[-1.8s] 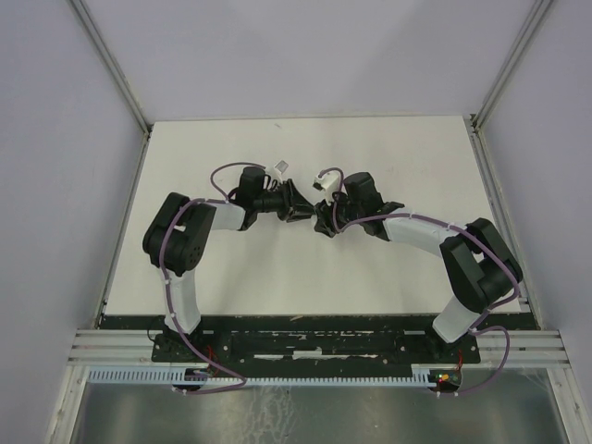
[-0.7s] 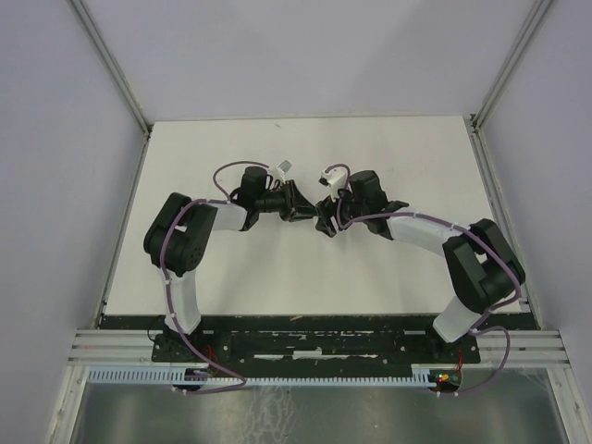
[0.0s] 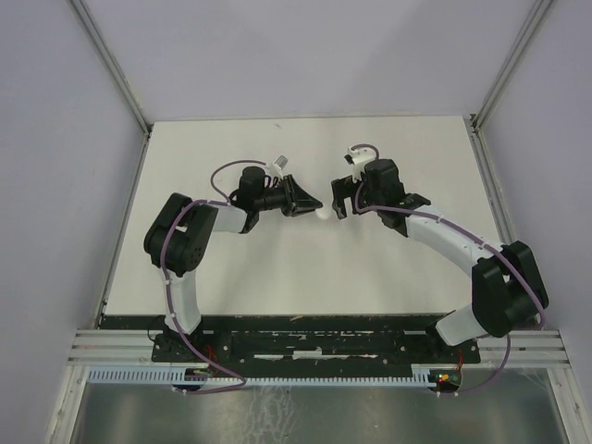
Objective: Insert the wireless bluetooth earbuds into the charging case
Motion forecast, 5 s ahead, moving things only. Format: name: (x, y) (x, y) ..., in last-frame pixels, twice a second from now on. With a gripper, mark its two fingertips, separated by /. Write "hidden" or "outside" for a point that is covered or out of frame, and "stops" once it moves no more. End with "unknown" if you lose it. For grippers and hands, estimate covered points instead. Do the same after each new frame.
white charging case: (323, 213) (324, 208) (324, 204) (286, 198) (271, 188) (269, 188) (268, 188) (267, 189) (267, 189) (270, 189) (283, 190)
robot's left gripper: (320, 208)/(322, 206) (321, 203)/(323, 201) (323, 199)/(324, 197) (286, 196)/(286, 193) (265, 185)/(264, 182) (262, 186)/(261, 183) (262, 188)/(261, 185) (262, 188)/(261, 184) (260, 187)/(260, 184) (261, 189)/(261, 186) (276, 187)/(276, 184)
robot's right gripper: (334, 205)/(360, 194) (330, 214)/(355, 204) (329, 214)/(355, 205) (330, 209)/(355, 201) (325, 211)/(345, 204) (327, 213)/(342, 209) (326, 212)/(338, 209) (326, 211)/(335, 209) (328, 210)/(334, 209) (332, 208)/(336, 207) (340, 196)/(344, 194)

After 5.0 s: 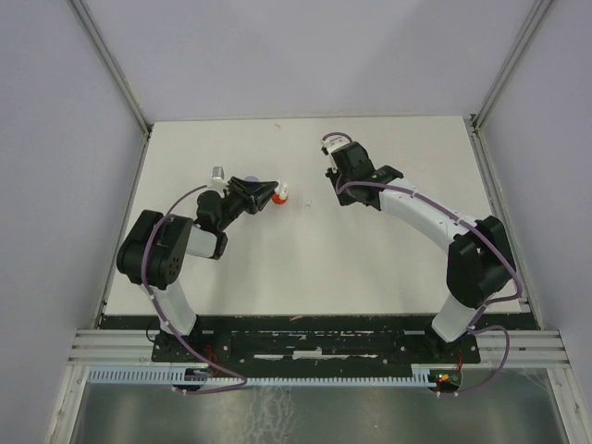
white charging case: (281, 190) (304, 194) (317, 197) (320, 200) (323, 202) (323, 202) (323, 202) (323, 202) hidden hidden hidden
robot's left gripper: (277, 187)/(277, 184) (299, 191)/(300, 187) (314, 193)/(315, 190) (320, 197)/(322, 194) stops
robot's right gripper: (341, 196)/(344, 194) (335, 196)/(338, 193) (337, 200)/(341, 197) (336, 201)/(339, 198) (335, 201)/(339, 198) (336, 202)/(339, 199) (336, 202)/(339, 200) (335, 204)/(339, 201) (335, 205)/(338, 202) (333, 206)/(336, 203) (330, 213)/(343, 201)

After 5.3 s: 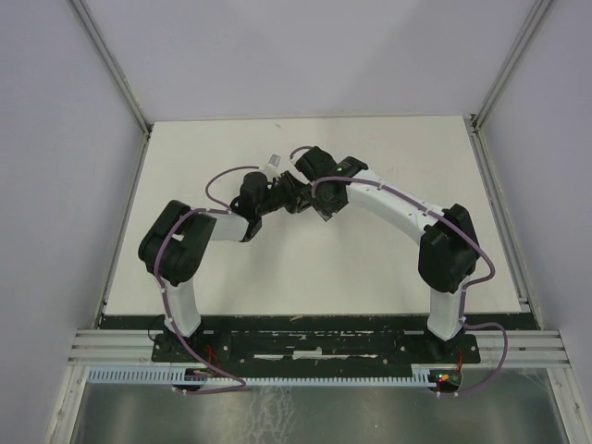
white charging case: hidden (326, 197) (327, 197) (329, 197) (289, 199) (279, 197) (275, 197) stops
robot's left gripper: (323, 197)/(325, 194) (324, 193)/(325, 190) (324, 193)/(325, 190) (324, 192)/(325, 189) (287, 199)/(286, 196) (273, 196)/(272, 192) (269, 196)/(268, 192) stops
robot's right gripper: (330, 214)/(348, 199) (341, 214)/(363, 201) (342, 206)/(366, 195) (343, 194)/(367, 185) (342, 207)/(363, 201) (318, 211)/(338, 203) (310, 209)/(329, 201) (307, 206)/(326, 199) (305, 202)/(324, 194) (305, 200)/(318, 194) (307, 199)/(314, 196)

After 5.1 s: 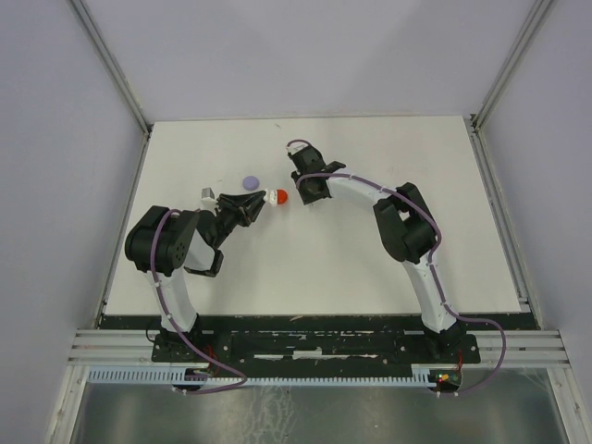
white charging case: (271, 197) (271, 197) (272, 197) (276, 197) (297, 196) (300, 198) (303, 196) (305, 194) stops
white earbud: (309, 203) (309, 203) hidden hidden hidden (307, 179) (305, 186) (304, 192) (306, 192) stops
robot's left gripper: (265, 196)/(264, 192) (265, 196)/(264, 192) (265, 196)/(264, 192) (268, 196)/(267, 193) (292, 194)/(291, 190) (296, 197)/(295, 193) (302, 191)/(300, 187) stops
robot's right gripper: (307, 199)/(314, 196) (306, 198)/(312, 196) (308, 198)/(310, 197) (318, 194)/(320, 192) (315, 181)/(318, 180) (307, 178)/(309, 176) (300, 187)/(302, 184) (302, 193)/(303, 191) (305, 193)/(307, 191) stops

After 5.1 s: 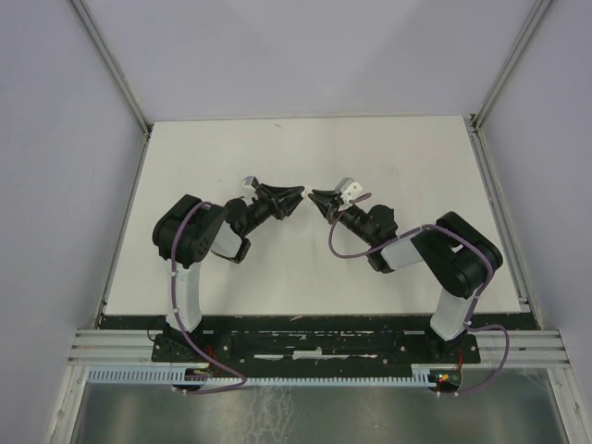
white charging case: (308, 192) (310, 192) (310, 190) (314, 188) (316, 188) (317, 188) (319, 187) (320, 189) (320, 197) (322, 207) (324, 218)
robot's left gripper: (306, 192)/(304, 188) (306, 190)/(304, 186) (306, 189)/(305, 185) (305, 188)/(304, 184) (313, 188)/(311, 184) (311, 188)/(309, 184) (314, 186)/(313, 182) (315, 190)/(314, 186) (315, 199)/(313, 194) (318, 214)/(318, 209) (318, 221)/(320, 217)
robot's right gripper: (309, 194)/(311, 192) (307, 200)/(318, 187) (330, 181)/(359, 170) (344, 202)/(374, 194) (331, 207)/(359, 202) (320, 199)/(347, 194) (318, 198)/(344, 193) (322, 200)/(348, 195) (330, 196)/(358, 193) (357, 183)/(389, 183) (362, 185)/(394, 185)

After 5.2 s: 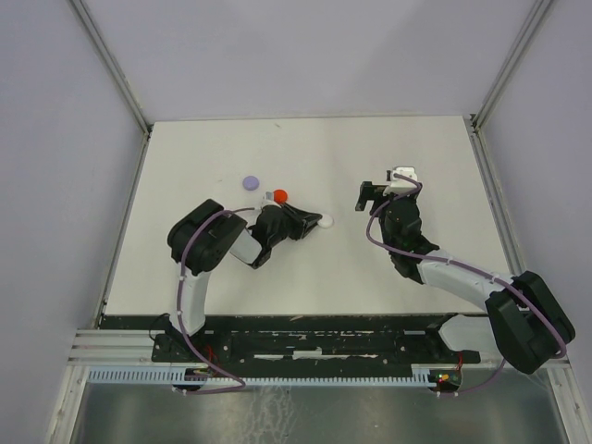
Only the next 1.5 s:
robot's left gripper: (318, 220)/(320, 216) (303, 223)/(310, 214) (246, 208)/(265, 194) (203, 213)/(226, 197)
robot's right gripper: (362, 185)/(395, 185) (362, 187)/(394, 186) (374, 184)/(407, 190) (401, 168)/(431, 185)

